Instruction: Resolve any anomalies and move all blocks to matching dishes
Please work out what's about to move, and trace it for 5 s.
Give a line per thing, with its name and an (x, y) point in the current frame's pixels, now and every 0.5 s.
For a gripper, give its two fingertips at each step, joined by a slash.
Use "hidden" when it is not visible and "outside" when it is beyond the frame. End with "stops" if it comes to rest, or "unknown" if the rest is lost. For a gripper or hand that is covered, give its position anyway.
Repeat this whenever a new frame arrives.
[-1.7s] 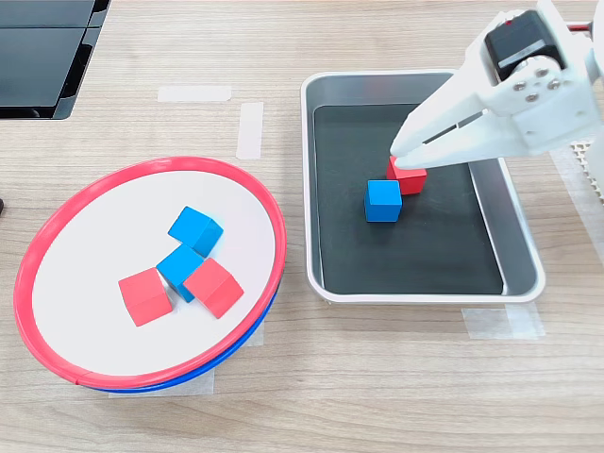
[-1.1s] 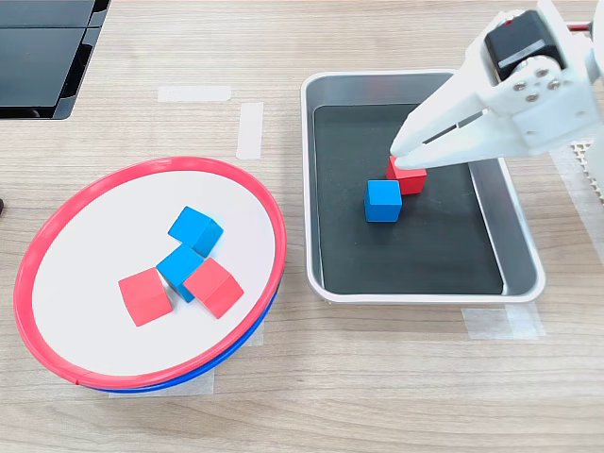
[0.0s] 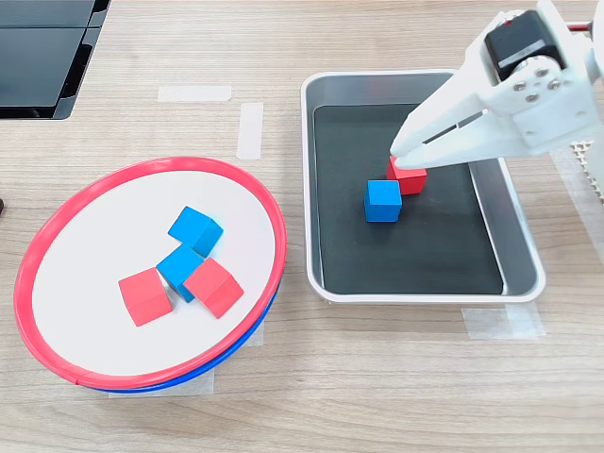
red-rimmed white bowl: (150, 273) (150, 273) (150, 273) (147, 268) (141, 258) (137, 264) (123, 243) (119, 144) (132, 85) (150, 77) (168, 69)
red cube: (145, 296) (145, 296) (145, 296) (143, 292) (138, 282) (128, 302) (107, 293) (94, 196) (106, 132) (127, 120) (148, 108)
red cube: (213, 288) (213, 288) (213, 288) (209, 283) (200, 270) (191, 277) (174, 262) (160, 176) (165, 122) (179, 112) (193, 102)
blue cube: (195, 231) (195, 231) (195, 231) (190, 225) (177, 210) (154, 221) (132, 208) (130, 126) (143, 74) (160, 68) (176, 61)
blue cube: (182, 272) (182, 272) (182, 272) (178, 265) (167, 249) (151, 263) (130, 251) (122, 165) (134, 109) (152, 100) (170, 91)
gripper: (406, 137)/(405, 137) (399, 142)/(395, 140) (307, 190)/(287, 192) (270, 229)/(254, 233) (243, 241)/(228, 245) (234, 230)/(234, 230) (224, 182)/(224, 182) (206, 101)/(206, 101) (239, 43)/(239, 43) (255, 53)/(255, 53) (240, 54)/(240, 54)

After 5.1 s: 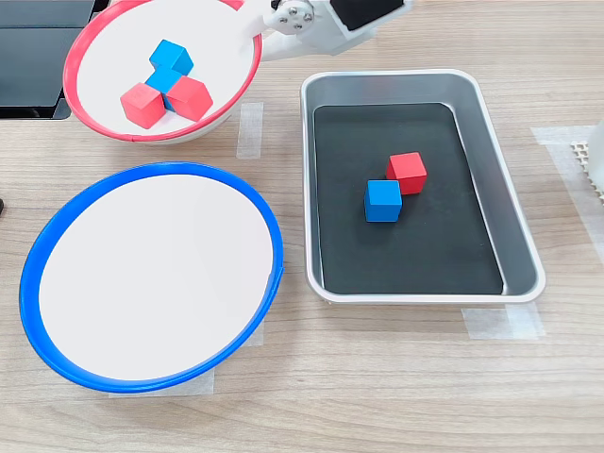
red-rimmed white bowl: (163, 66) (171, 83) (176, 97) (172, 95) (176, 96) (181, 97) stops
red cube: (142, 106) (152, 124) (160, 139) (159, 139) (162, 137) stops
red cube: (189, 98) (197, 114) (204, 127) (201, 124) (202, 125) stops
red cube: (407, 174) (407, 174) (407, 174) (407, 174) (407, 174) (408, 174) (411, 174) (414, 174) (358, 138) (269, 89) (214, 93)
blue cube: (171, 59) (175, 81) (177, 98) (173, 97) (179, 95) (186, 93) stops
blue cube: (165, 88) (172, 107) (177, 123) (175, 121) (177, 118) stops
blue cube: (383, 201) (383, 201) (383, 201) (383, 201) (383, 201) (383, 201) (383, 201) (383, 201) (378, 204) (371, 208) (371, 208)
gripper: (235, 51)/(235, 51) (227, 46)/(226, 46) (245, 57)/(242, 56) (226, 39)/(226, 39) (213, 18)/(213, 18) (301, 47)/(294, 47) (413, 136)/(394, 147) (419, 153)/(400, 163) (409, 158)/(406, 160) (241, 72)/(239, 71) (235, 98)/(210, 91)

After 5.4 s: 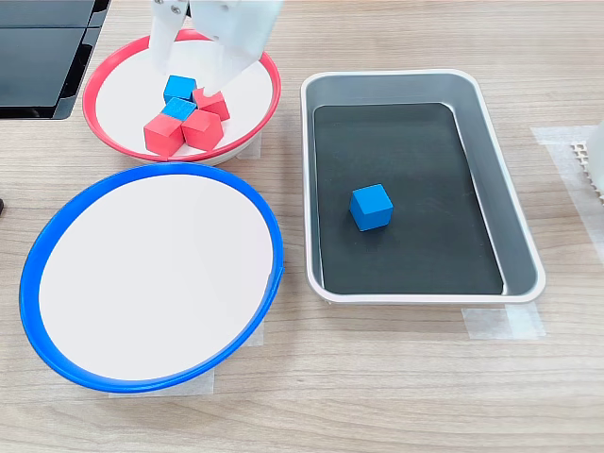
red cube: (210, 104) (210, 103) (233, 96) (248, 93) (241, 100) (231, 109) (226, 115) (226, 115) hidden (226, 115) (226, 115)
blue cube: (180, 92) (179, 92) (185, 89) (190, 85) (192, 86) (190, 88) (175, 75) (143, 82) (154, 260) (148, 312) (151, 307)
gripper: (198, 94)/(173, 82) (173, 95)/(146, 83) (185, 113)/(156, 104) (205, 113)/(181, 107) (207, 95)/(185, 86) (201, 103)/(180, 96) (193, 90)/(190, 89) (154, 98)/(152, 97) (184, 238)/(160, 242) (277, 190)/(246, 202) (371, 167)/(348, 183)

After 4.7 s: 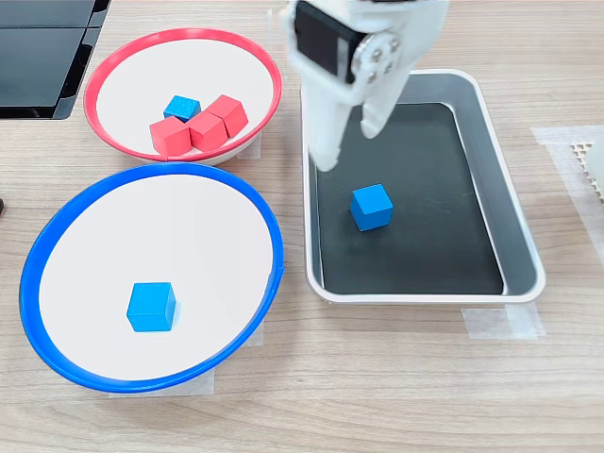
red cube: (226, 115) (226, 115) (226, 115) hidden hidden (226, 115) (230, 117) (233, 119) stops
blue cube: (151, 307) (151, 307) (151, 307) (151, 307) (135, 313) stops
blue cube: (182, 112) (182, 112) (182, 112) hidden hidden (182, 112) (182, 112) (182, 112) (183, 112) (176, 102) (131, 87)
blue cube: (371, 208) (371, 208) (321, 179) (213, 211) (196, 260) stops
gripper: (353, 142)/(326, 159) (377, 180)/(355, 195) (379, 195)/(376, 197) (224, 196)/(221, 197) (211, 219)/(184, 225) (185, 97)/(154, 85) (186, 88)/(157, 77) (204, 109)/(173, 100) (201, 122)/(172, 114) (194, 122)/(192, 121) (150, 129)/(146, 128)

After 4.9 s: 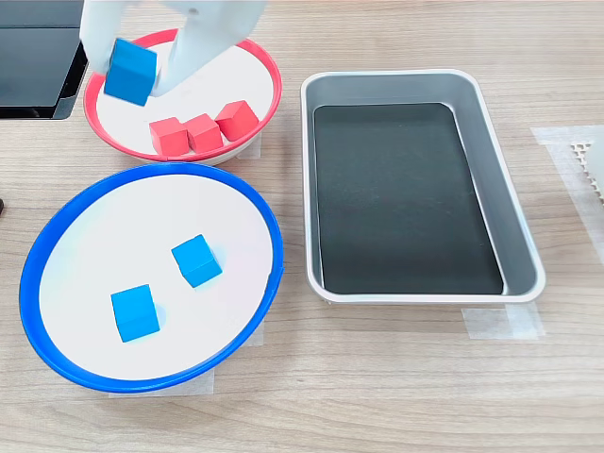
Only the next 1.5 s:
blue cube: (135, 313) (146, 314) (157, 315) (165, 316)
blue cube: (130, 72) (136, 148) (141, 225) (145, 286)
blue cube: (196, 260) (196, 268) (196, 275) (195, 280)
gripper: (143, 92)/(139, 90) (147, 187)/(109, 179) (241, 95)/(241, 95) (378, 117)/(378, 117)

